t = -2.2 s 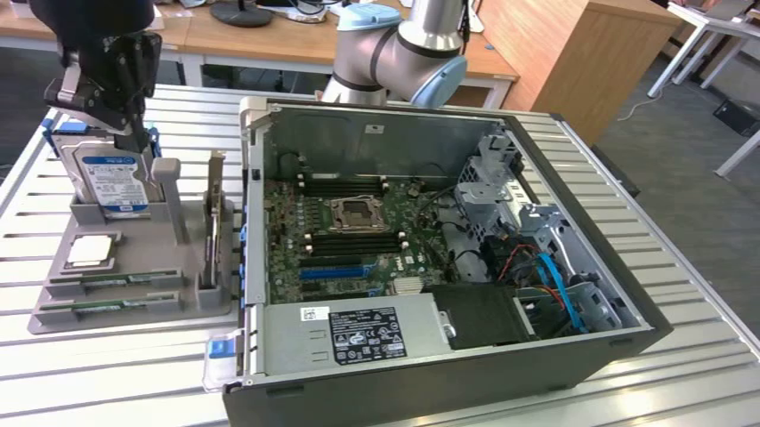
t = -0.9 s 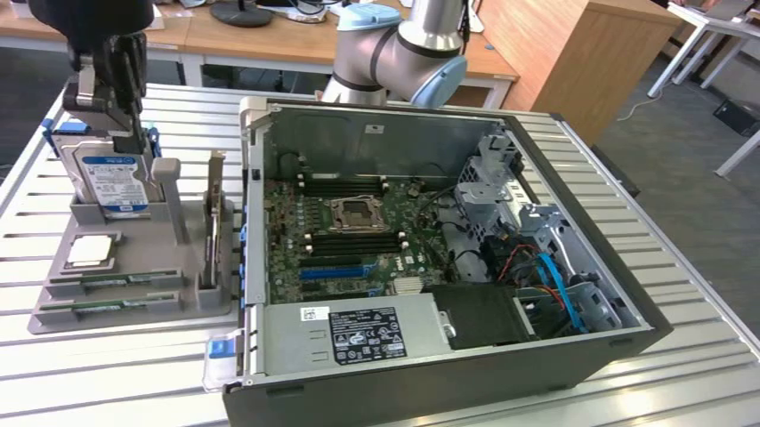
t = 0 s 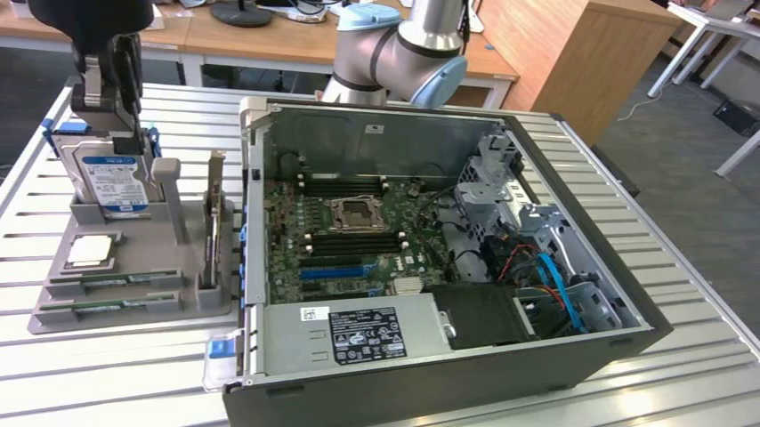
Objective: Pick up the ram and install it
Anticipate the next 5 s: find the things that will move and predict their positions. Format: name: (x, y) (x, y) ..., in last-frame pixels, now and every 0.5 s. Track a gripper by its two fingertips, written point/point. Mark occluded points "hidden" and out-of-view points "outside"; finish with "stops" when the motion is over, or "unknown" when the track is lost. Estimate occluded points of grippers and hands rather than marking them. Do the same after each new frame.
gripper: (153, 146)/(153, 146) (152, 145)/(151, 146) (151, 145)/(151, 146) (151, 146)/(151, 146) (150, 148)/(149, 149) (146, 155)/(145, 155) (143, 159)/(143, 160) (141, 162)/(141, 162) (141, 162)/(141, 163) (139, 166)/(139, 167) (138, 168)/(137, 169)

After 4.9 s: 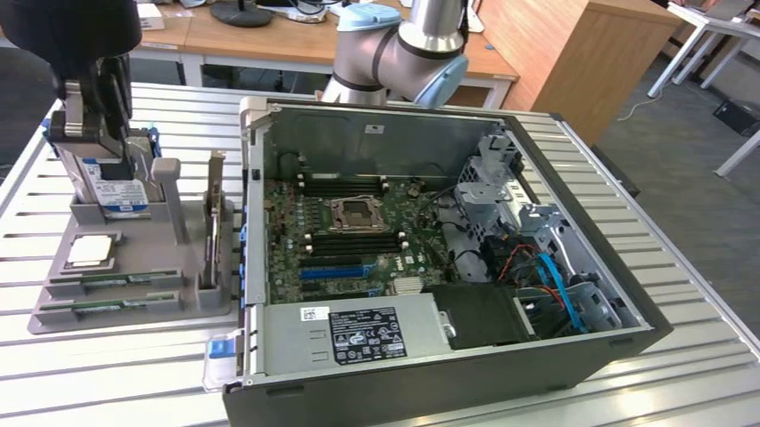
gripper: (138, 168)/(137, 169) (139, 171)/(139, 172) (140, 174)/(140, 174) (140, 174)/(140, 174) (141, 174)/(140, 174) (144, 168)/(137, 181) (145, 167)/(136, 184) (149, 173)/(140, 191) (152, 181)/(144, 199) (156, 187)/(147, 205) (158, 193)/(151, 211)

